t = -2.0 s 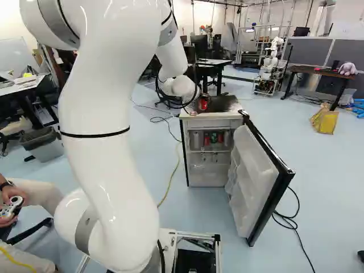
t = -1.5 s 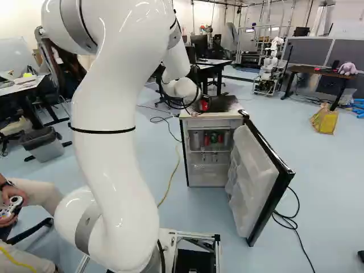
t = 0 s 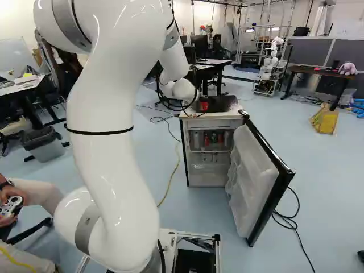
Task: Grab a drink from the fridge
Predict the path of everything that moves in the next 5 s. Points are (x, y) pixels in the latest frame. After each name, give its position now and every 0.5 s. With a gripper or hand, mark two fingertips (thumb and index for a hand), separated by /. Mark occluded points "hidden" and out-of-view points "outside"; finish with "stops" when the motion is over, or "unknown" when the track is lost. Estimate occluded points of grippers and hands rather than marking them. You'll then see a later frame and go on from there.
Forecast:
robot gripper: (201, 101)/(209, 101) (197, 100)/(214, 104) (198, 103)/(215, 108) (205, 109)/(219, 114) (218, 115)/(227, 119) (232, 119)/(235, 121) (243, 118)/(246, 120) (254, 119)/(257, 120) (264, 124)/(266, 125) (272, 130)/(275, 131) (281, 136)/(284, 137)

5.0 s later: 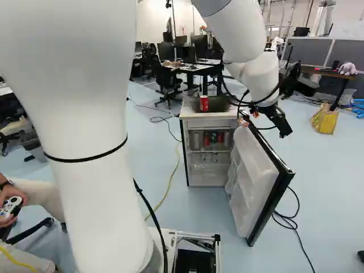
black mini fridge door: (258, 179) (258, 179) (258, 179) (258, 179) (258, 179) (258, 179) (258, 179) (256, 179) (253, 179) (244, 179) (234, 178)
robot gripper: (281, 136)/(284, 137) (287, 142)/(290, 143) (291, 146)/(294, 148) (294, 152)/(297, 154) (291, 159)/(294, 161) (287, 163)/(290, 165) (286, 164)/(289, 165) (283, 164)/(286, 166) (278, 165)/(281, 166) (271, 165)/(275, 167) (263, 165)/(266, 167)

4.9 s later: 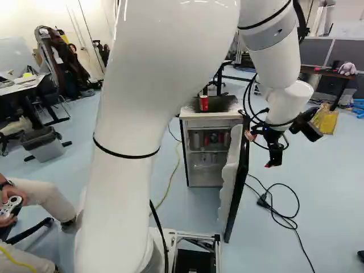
black mini fridge door: (235, 179) (228, 176) (223, 173) (220, 170) (217, 167) (215, 163) (213, 160) (213, 157) (213, 155) stops
robot gripper: (264, 165)/(268, 167) (256, 165)/(259, 167) (246, 164)/(250, 166) (236, 163)/(239, 164) (226, 161)/(230, 162) (217, 157)/(221, 158) (209, 152)/(212, 152) (202, 146)/(205, 146) (200, 144)/(202, 144) (201, 146)/(203, 145) (204, 148)/(206, 148)

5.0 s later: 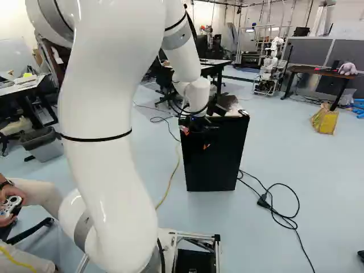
robot gripper: (204, 148)/(206, 148) (209, 146)/(211, 146) (213, 137)/(216, 136) (214, 132)/(216, 131) (214, 130)/(216, 130) (214, 129)/(216, 129) (213, 128)/(216, 127) (213, 128)/(216, 127) (212, 130)/(214, 129) (208, 128)/(211, 128) (202, 123)/(208, 125)

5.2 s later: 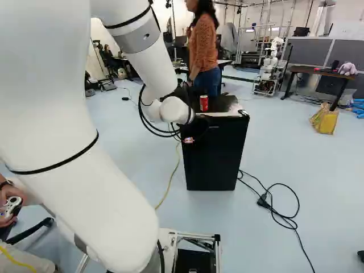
robot gripper: (200, 121)/(207, 123) (198, 113)/(210, 116) (197, 104)/(212, 108) (197, 101)/(213, 104) (198, 101)/(214, 104) (197, 103)/(214, 107) (197, 101)/(214, 104) (198, 101)/(214, 104) (199, 102)/(209, 104) (199, 101)/(208, 103) (200, 99)/(208, 100)

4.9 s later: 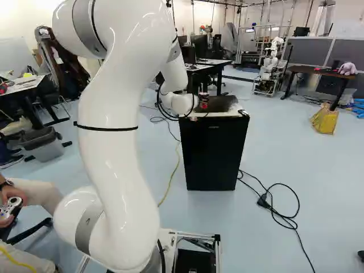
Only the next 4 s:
red soda can: (204, 101) (204, 97) (202, 97) (197, 100) (190, 106) (182, 114) (175, 123) (171, 131) (169, 134)
silver game controller: (10, 209) (8, 212) (0, 222) (0, 225) (2, 218) (2, 217) (0, 222) hidden hidden
robot gripper: (200, 100)/(208, 101) (200, 96)/(208, 97) (198, 96)/(206, 98) (193, 99)/(202, 101) (186, 104)/(196, 106) (177, 111)/(188, 114) (170, 120)/(182, 122) (165, 127)/(178, 129) (163, 130)/(176, 133)
human hand on the right: (5, 204)/(23, 205) (5, 208)/(21, 208) (0, 215)/(11, 220) (0, 217)/(8, 224) (2, 211)/(13, 216) (3, 209)/(14, 212) (0, 212)/(11, 218) outside outside
human hand on the left: (11, 217)/(14, 219) (9, 220)/(15, 221) outside outside outside (3, 224)/(9, 225) outside outside outside

